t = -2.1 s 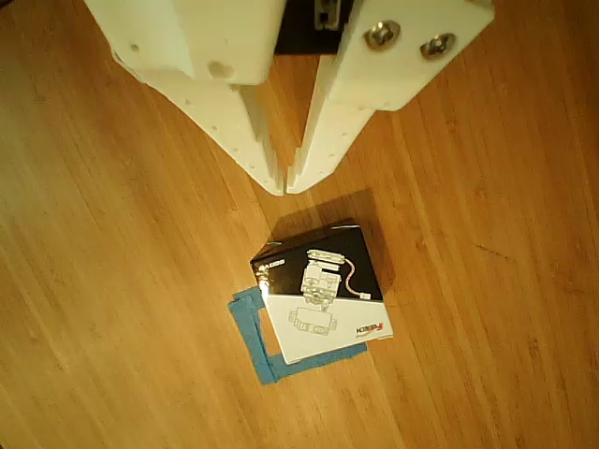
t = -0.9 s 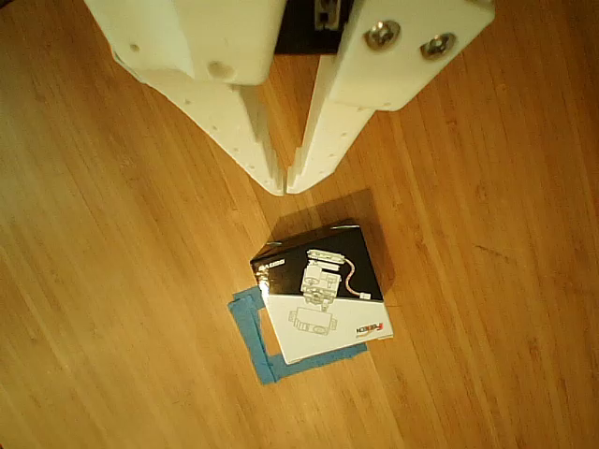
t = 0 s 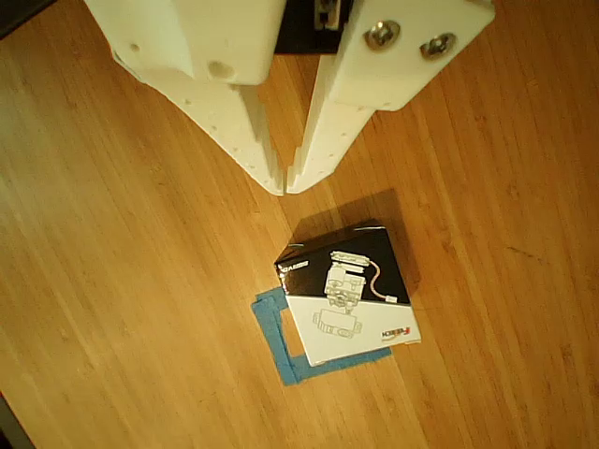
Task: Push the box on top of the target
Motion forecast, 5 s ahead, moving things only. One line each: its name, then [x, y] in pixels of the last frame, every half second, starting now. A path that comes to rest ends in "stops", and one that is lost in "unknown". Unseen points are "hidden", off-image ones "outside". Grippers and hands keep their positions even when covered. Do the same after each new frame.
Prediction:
black and white servo box: [347, 291] [340, 297] [325, 283] [303, 219] [336, 242] [326, 256] [303, 261] [278, 269] [252, 288] [226, 307] [216, 269]

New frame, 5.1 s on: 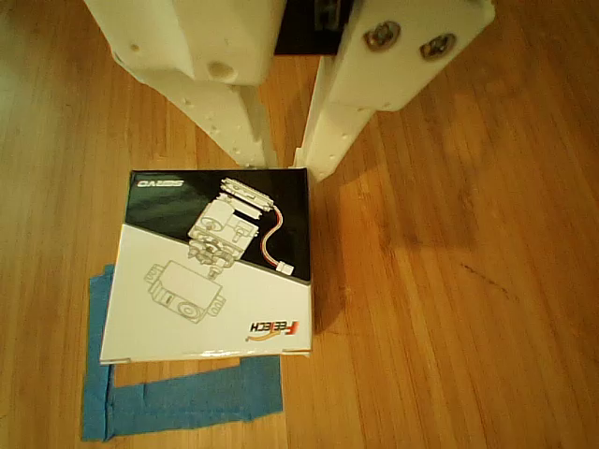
black and white servo box: [214, 261] [233, 262] [251, 264] [291, 269] [365, 279] [367, 262] [356, 278] [344, 294] [300, 319] [248, 346] [174, 331]

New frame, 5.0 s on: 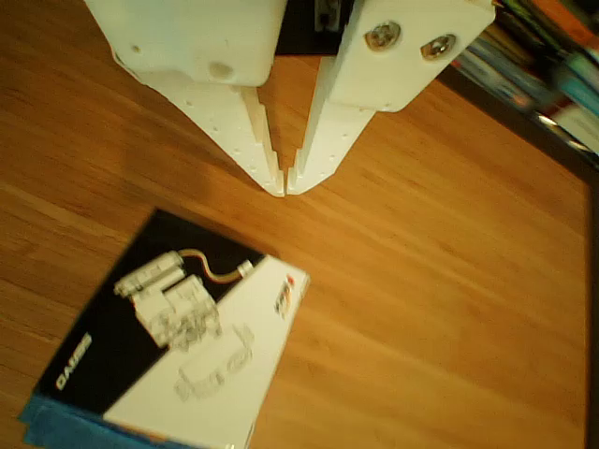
black and white servo box: [174, 331] [127, 296] [128, 275] [161, 296] [183, 254] [189, 248] [164, 238] [147, 230] [143, 228] [143, 235] [145, 245]

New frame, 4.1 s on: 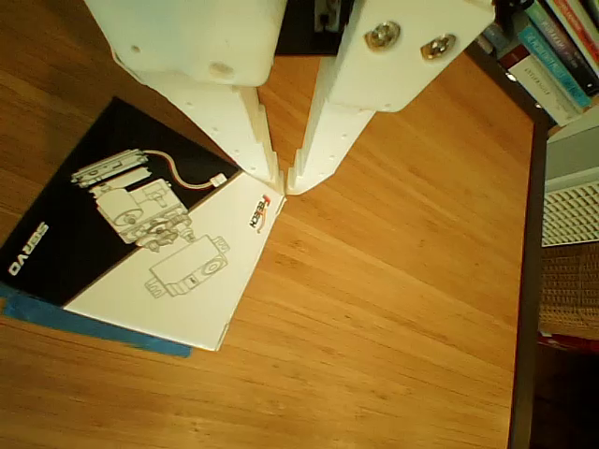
black and white servo box: [142, 227] [144, 237] [145, 247] [158, 262] [208, 297] [212, 312] [217, 327] [218, 340] [202, 342] [186, 345] [185, 341]

